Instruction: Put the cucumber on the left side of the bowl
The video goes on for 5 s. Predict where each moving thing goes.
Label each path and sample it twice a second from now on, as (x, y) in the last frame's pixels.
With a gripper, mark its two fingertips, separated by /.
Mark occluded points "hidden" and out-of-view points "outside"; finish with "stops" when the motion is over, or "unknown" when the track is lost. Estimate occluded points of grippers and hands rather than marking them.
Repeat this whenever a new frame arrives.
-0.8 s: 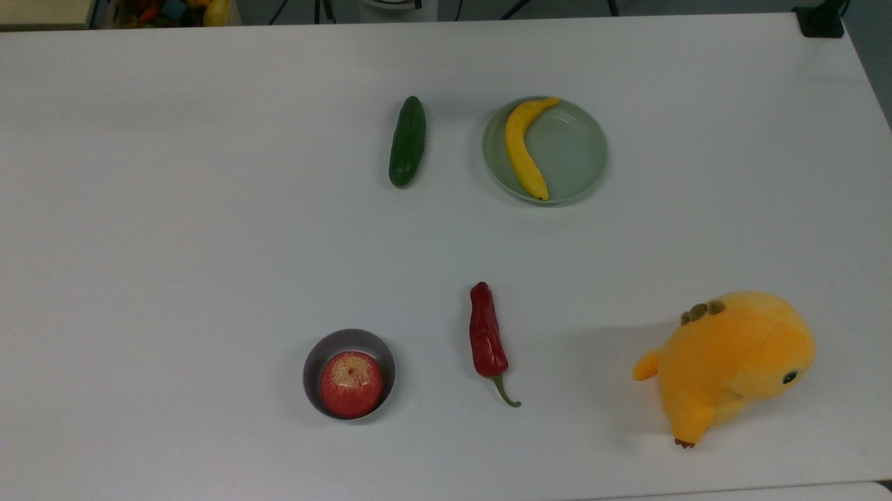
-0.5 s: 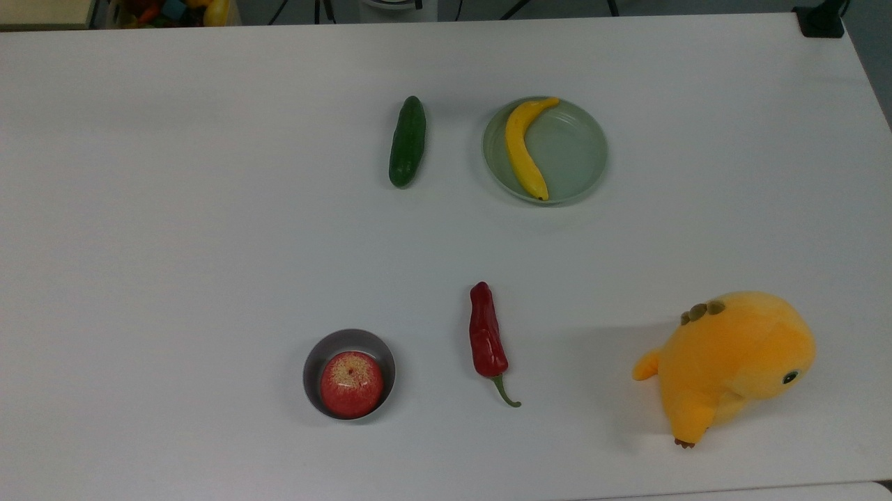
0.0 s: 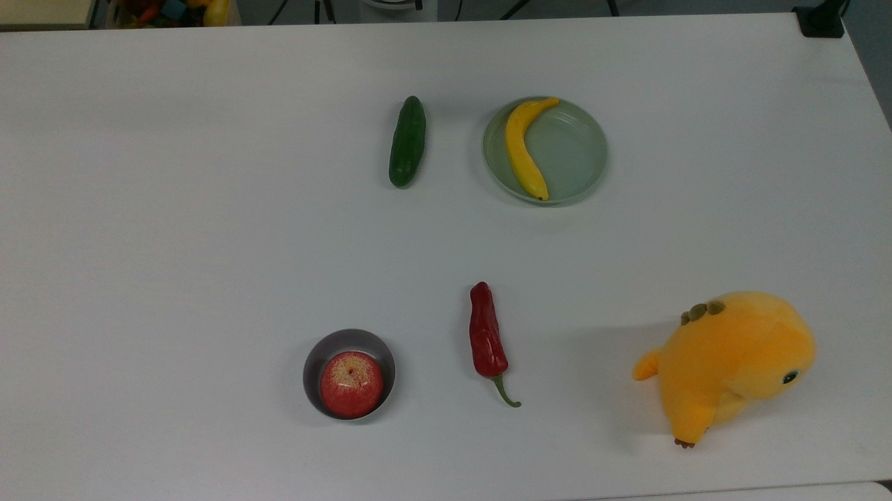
green cucumber: (407, 142) (407, 142) (407, 142) (407, 142) (407, 142) (407, 142) (405, 144) (400, 159) (401, 228) (418, 303) (430, 336)
gripper: (334, 16)/(412, 6) (362, 36)/(436, 25) (388, 61)/(454, 48) (384, 74)/(444, 63) (386, 117)/(442, 107) (381, 134)/(436, 127) (388, 142)/(418, 138) (384, 153)/(414, 150) (382, 212)/(417, 209) (397, 299)/(432, 295) (416, 336)/(450, 332)

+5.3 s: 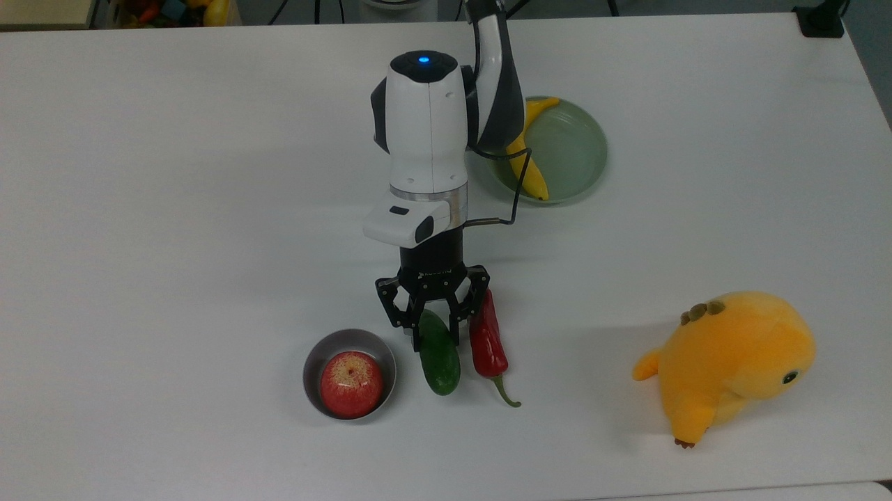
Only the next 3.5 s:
green cucumber: (436, 352) (430, 359) (416, 363) (427, 374) stops
gripper: (418, 348)/(452, 342) (412, 355)/(446, 350) (397, 357)/(432, 353) (387, 356)/(443, 349) (374, 333)/(450, 325) (359, 237)/(440, 233) (353, 94)/(434, 97) outside

